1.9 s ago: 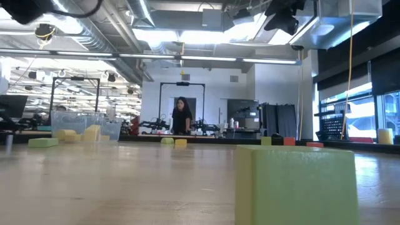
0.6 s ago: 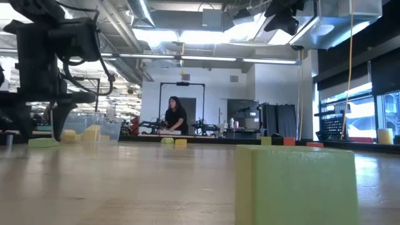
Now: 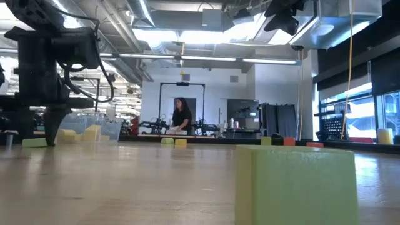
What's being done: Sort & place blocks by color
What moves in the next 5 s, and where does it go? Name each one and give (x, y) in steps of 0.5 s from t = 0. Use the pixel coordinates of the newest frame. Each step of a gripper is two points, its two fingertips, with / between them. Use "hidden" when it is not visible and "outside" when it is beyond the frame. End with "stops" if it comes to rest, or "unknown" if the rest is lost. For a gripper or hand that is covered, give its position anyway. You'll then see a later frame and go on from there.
flat green rectangular block: (36, 142) (32, 73) (29, 3) hidden hidden hidden hidden hidden hidden hidden hidden
robot's left gripper: (26, 147)/(42, 147) (59, 119)/(69, 118) outside outside outside outside outside (100, 49)/(111, 36) (140, 57)/(148, 47) (158, 76)/(165, 70) (161, 101)/(167, 98)
robot's right gripper: (265, 18)/(265, 31) (265, 18)/(265, 30) (265, 18)/(265, 30) (268, 11)/(265, 25) (268, 11)/(265, 25) (268, 11)/(265, 25) (264, 10)/(262, 24) (263, 11)/(261, 24) (259, 8)/(257, 21) (255, 14)/(255, 26) (254, 15)/(255, 26)

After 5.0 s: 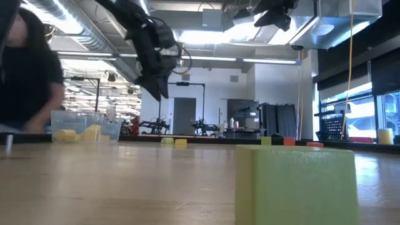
robot's left gripper: (161, 101)/(167, 98) (170, 114)/(166, 115) (172, 128)/(166, 131) (175, 132)/(167, 135) (174, 134)/(167, 137) (172, 142)/(164, 145) (171, 133)/(167, 135) (167, 130)/(167, 130) (163, 137)/(162, 137) (166, 137)/(166, 138) (168, 139)/(168, 140)

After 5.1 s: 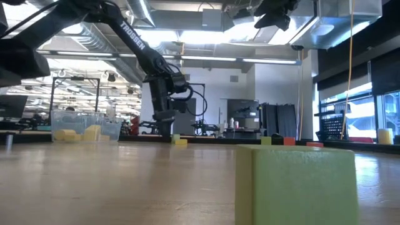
green cylinder block: (176, 139) (176, 139) (176, 139) (176, 139) (175, 139) (159, 113) (139, 79) (118, 46) hidden hidden hidden
robot's left gripper: (168, 140)/(169, 141) (172, 133)/(175, 132) (174, 132)/(179, 132) (171, 133)/(177, 134) (172, 140)/(178, 142) (172, 140)/(174, 141) (168, 116)/(169, 116) (124, 59)/(123, 57) outside outside outside

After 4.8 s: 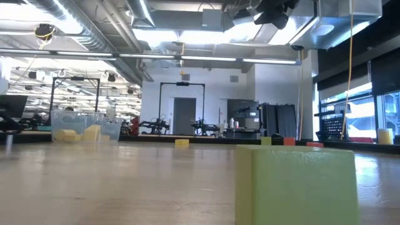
green arch block: (266, 142) (266, 142) (266, 142) (266, 142) (266, 142) (266, 142) (265, 142) (265, 142) (264, 142) (257, 138) (235, 127)
robot's left gripper: outside outside outside (61, 40)/(64, 33) (84, 40)/(87, 33) (90, 43)/(93, 36) stops
robot's right gripper: (257, 12)/(255, 24) (257, 12)/(255, 24) (259, 31)/(264, 40) (251, 67)/(258, 72) (261, 116)/(267, 115) (265, 134)/(269, 132) (263, 139)/(266, 137) (262, 139)/(266, 137) (263, 144)/(266, 142) (261, 143)/(262, 143) (237, 122)/(237, 123)

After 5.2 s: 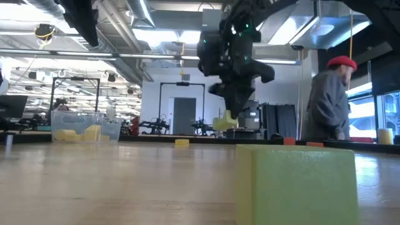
green arch block: (225, 122) (214, 112) (211, 146) (221, 149) (229, 149) (229, 149) (229, 149) (229, 149) (229, 149) (229, 149) (232, 149)
robot's left gripper: (95, 45)/(94, 39) (100, 53)/(93, 50) (100, 60)/(93, 58) (96, 59)/(89, 56) (100, 58)/(92, 55) (113, 55)/(103, 53) (155, 53)/(145, 55) (203, 99)/(192, 106) (210, 113)/(199, 120) (216, 123)/(204, 131) (217, 128)/(206, 136)
robot's right gripper: (233, 117)/(231, 118) (231, 110)/(227, 110) (232, 145)/(227, 144) (245, 148)/(231, 148) (243, 81)/(227, 83) outside outside outside stops

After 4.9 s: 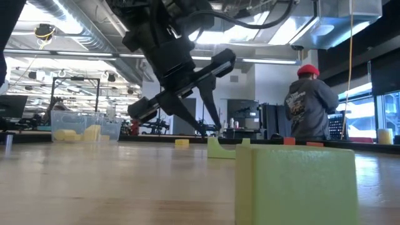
green arch block: (229, 149) (245, 149) (245, 149) (245, 149) (245, 149) (245, 149) (245, 149) (231, 141) (191, 97) (121, 38) hidden
robot's left gripper: (217, 129)/(205, 136) (221, 143)/(210, 150) (231, 127)/(220, 135) (250, 83)/(243, 87) (254, 73)/(248, 67) (256, 119)/(253, 116) (250, 139)/(247, 137) (245, 158)/(243, 159) (199, 105)/(198, 104) (110, 36)/(108, 33) outside

